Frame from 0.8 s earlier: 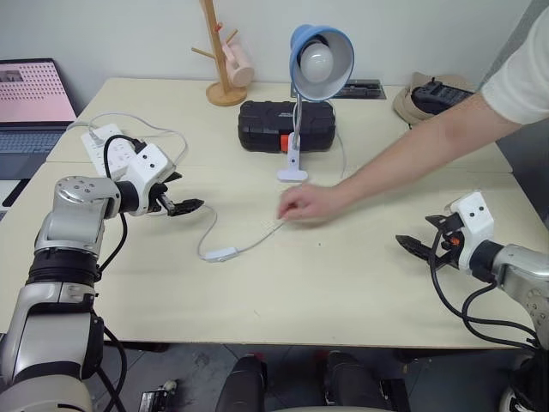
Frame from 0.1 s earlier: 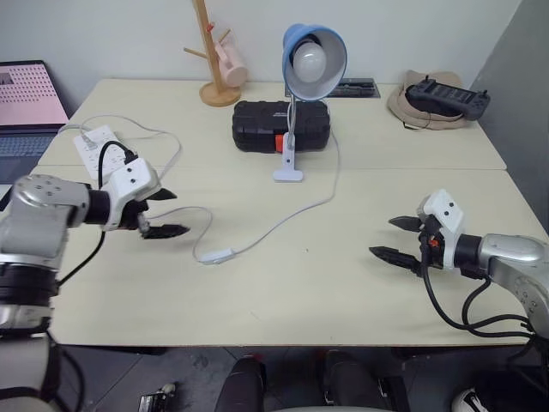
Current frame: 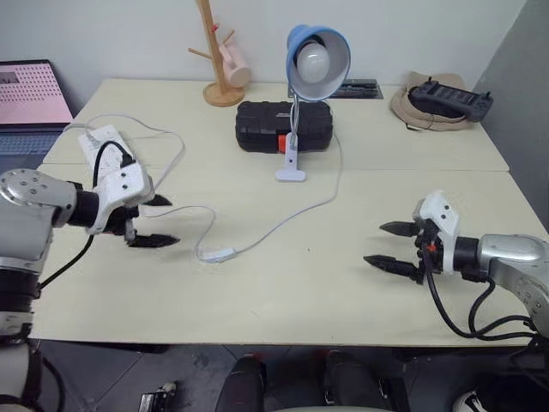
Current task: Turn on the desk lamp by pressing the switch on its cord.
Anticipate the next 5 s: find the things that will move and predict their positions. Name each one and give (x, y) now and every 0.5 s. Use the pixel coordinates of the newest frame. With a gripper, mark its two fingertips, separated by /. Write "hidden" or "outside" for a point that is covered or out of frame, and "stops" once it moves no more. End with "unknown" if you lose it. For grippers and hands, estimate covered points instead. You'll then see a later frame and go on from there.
white inline cord switch: (220, 255) (220, 255) (220, 255) (249, 238) (281, 214) (296, 204) (297, 202) (298, 200) (290, 200) (279, 226) (279, 239)
left gripper: (180, 239)/(172, 204) (199, 255)/(196, 227) (217, 271)/(219, 249) (243, 255)/(242, 240) (278, 234)/(274, 226) (294, 226)/(288, 220) (296, 224)/(290, 218) (297, 224)/(291, 217) (288, 222)/(282, 215) (273, 237)/(271, 226) (268, 249)/(273, 226)
right gripper: (363, 257)/(379, 227) (354, 273)/(369, 240) (346, 289)/(359, 253) (328, 265)/(341, 239) (306, 234)/(319, 220) (290, 209)/(298, 206) (287, 205)/(294, 204) (287, 206)/(293, 204) (308, 220)/(317, 217) (332, 260)/(349, 236) (342, 278)/(361, 249)

